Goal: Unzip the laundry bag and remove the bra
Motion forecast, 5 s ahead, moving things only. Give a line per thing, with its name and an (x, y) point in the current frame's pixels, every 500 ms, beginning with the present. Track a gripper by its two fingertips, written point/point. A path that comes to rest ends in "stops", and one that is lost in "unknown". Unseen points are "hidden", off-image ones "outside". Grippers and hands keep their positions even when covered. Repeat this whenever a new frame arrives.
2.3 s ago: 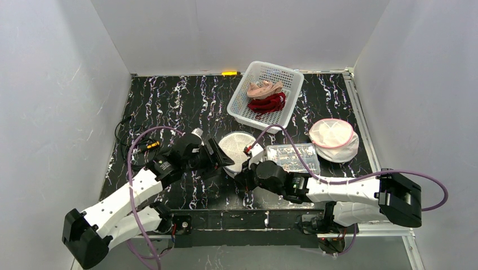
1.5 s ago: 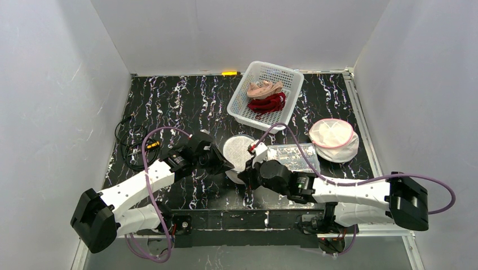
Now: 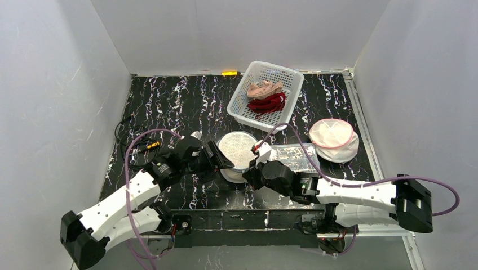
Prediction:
white mesh laundry bag with grey zipper: (238, 157) (239, 160) (237, 163) (236, 163) (235, 162) (232, 159) (228, 155) (226, 153) (224, 146) (203, 154) (219, 170)
yellow bra: hidden hidden hidden hidden hidden hidden hidden hidden hidden (198, 164) (216, 174)
robot's left gripper: (220, 175)/(233, 165) (226, 169)/(233, 163) (229, 165)/(229, 164) (224, 164)/(225, 163) (223, 166)/(224, 165) (222, 160)/(223, 159) (219, 158)/(220, 157) (218, 158)/(218, 158) (189, 161)/(205, 150) (162, 154)/(184, 146) (177, 169)/(198, 164)
robot's right gripper: (243, 174)/(243, 174) (235, 176)/(235, 176) (240, 174)/(240, 174) (246, 172)/(246, 172) (241, 175)/(253, 170) (239, 171)/(252, 175) (233, 161)/(243, 169) (228, 158)/(231, 162) (229, 149)/(229, 149) (211, 153)/(211, 153) (235, 171)/(235, 170)

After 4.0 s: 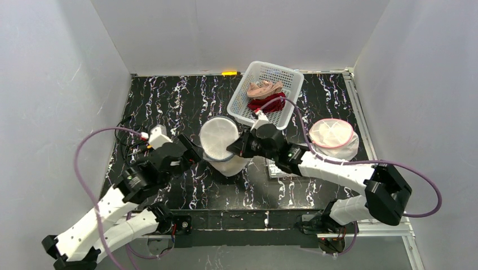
white mesh laundry bag with grey zipper: (223, 145) (202, 154) (220, 170) (225, 172) (222, 168) (213, 159) (217, 161) (225, 166) (235, 167) (241, 168) (240, 165)
yellow bra: hidden (198, 164) (216, 175) (221, 177) (218, 170) (210, 155) hidden hidden (234, 162) stops
robot's left gripper: (185, 160)/(202, 149) (162, 154)/(184, 147) (178, 169)/(199, 165) (190, 171)/(204, 168) (202, 170)/(202, 170) (201, 144)/(202, 144) (208, 145)/(209, 145) (228, 153)/(229, 153) (229, 154)/(230, 154) stops
robot's right gripper: (228, 148)/(228, 148) (212, 154)/(212, 154) (235, 170)/(235, 170) (240, 172)/(240, 172) (242, 174)/(245, 171) (249, 153)/(260, 148) (250, 152)/(260, 154) (238, 148)/(248, 151) (240, 146)/(250, 150) (237, 150)/(244, 152) (240, 152)/(240, 152)

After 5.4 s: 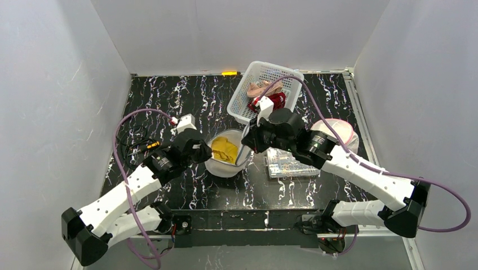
white mesh laundry bag with grey zipper: (228, 153) (234, 155) (239, 158) (235, 158) (235, 159) (239, 160) (238, 161) (237, 161) (236, 161) (237, 162) (239, 164)
yellow bra: (225, 151) (225, 156) (225, 160) (222, 160) (221, 162) (222, 170) (221, 171) (221, 172) hidden hidden (228, 170)
robot's left gripper: (211, 150)/(212, 149) (205, 159)/(206, 159) (210, 164)/(211, 164) (208, 168)/(209, 168) (206, 168)/(207, 168) (206, 170)/(206, 170) (206, 173)/(207, 173) (206, 176)/(206, 176) stops
robot's right gripper: (243, 140)/(243, 140) (264, 143)/(264, 143) (279, 142)/(292, 139) (244, 147)/(254, 142) (226, 156)/(231, 152) (234, 179)/(241, 172) (225, 169)/(236, 159) (213, 177)/(224, 166) (209, 178)/(222, 167) (224, 171)/(226, 170) (232, 170)/(233, 169)

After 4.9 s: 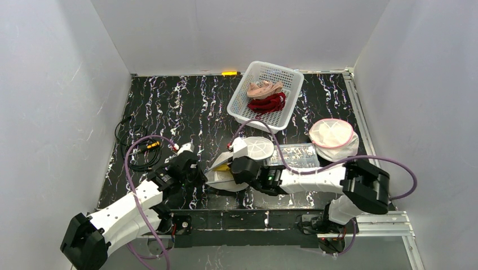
yellow bra: (228, 170) (230, 169) (229, 171) hidden (235, 168) (235, 167) (231, 168) (230, 168) (230, 166) (227, 161) (235, 127)
robot's right gripper: (231, 169)/(233, 169) (231, 172)/(234, 170) (221, 172)/(238, 162) (220, 175)/(235, 164) (225, 172)/(234, 166) (233, 172)/(233, 172) (231, 170)/(231, 170) (231, 166)/(231, 166) (229, 173)/(229, 173) (225, 160)/(225, 160) (234, 125)/(234, 125)

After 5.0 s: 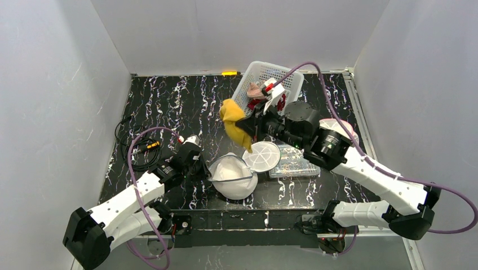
yellow bra: (236, 125) hidden hidden (271, 99) (268, 104) (265, 109) stops
robot's left gripper: (210, 174)/(210, 174) (207, 172)/(212, 170) (203, 171)/(214, 168) (203, 171)/(214, 168) (202, 172)/(214, 169) (202, 172)/(214, 169) (202, 172)/(213, 169) (200, 172)/(211, 169) (205, 173)/(218, 170) (209, 180)/(218, 178) (206, 183)/(218, 180)
robot's right gripper: (237, 121)/(237, 121) (263, 99)/(263, 99) (271, 91)/(271, 91) (263, 102)/(263, 102) (260, 109)/(260, 109) (251, 103)/(264, 100) (262, 101)/(266, 101) (264, 111)/(275, 111) (238, 152)/(244, 148) (243, 188)/(248, 182) (247, 197)/(252, 190)

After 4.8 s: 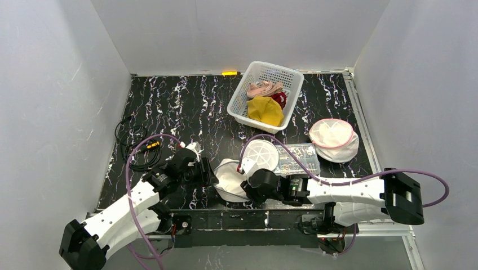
robot's left gripper: (207, 183)/(218, 181) (204, 181)/(216, 178) (203, 177)/(216, 175) (207, 173)/(211, 173) (210, 176)/(211, 176) (213, 177)/(214, 177) (213, 179)/(214, 179) (212, 183)/(219, 181) (224, 188)/(225, 188) stops
robot's right gripper: (247, 196)/(252, 189) (247, 199)/(255, 188) (245, 199)/(257, 186) (242, 197)/(253, 185) (222, 182)/(232, 173) (215, 186)/(225, 177) (235, 179)/(235, 179) (243, 181)/(243, 181) (243, 181)/(243, 181) (237, 183)/(246, 177) (222, 186)/(235, 176)

